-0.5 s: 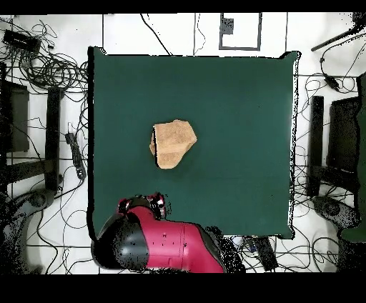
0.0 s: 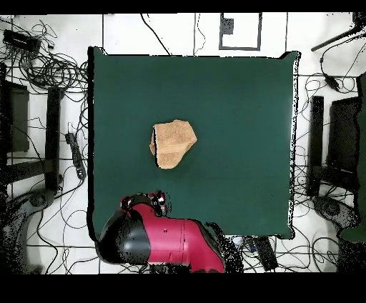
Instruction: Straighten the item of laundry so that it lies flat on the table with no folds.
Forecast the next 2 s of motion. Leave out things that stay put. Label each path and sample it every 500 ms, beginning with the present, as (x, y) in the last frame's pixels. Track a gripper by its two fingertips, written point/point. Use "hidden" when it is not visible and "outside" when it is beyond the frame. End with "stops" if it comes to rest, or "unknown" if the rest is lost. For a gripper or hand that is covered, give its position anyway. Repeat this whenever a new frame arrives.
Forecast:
gripper: (146, 194)/(159, 193) (147, 193)/(161, 191) (150, 192)/(162, 191) (152, 196)/(164, 194) (155, 196)/(167, 195)

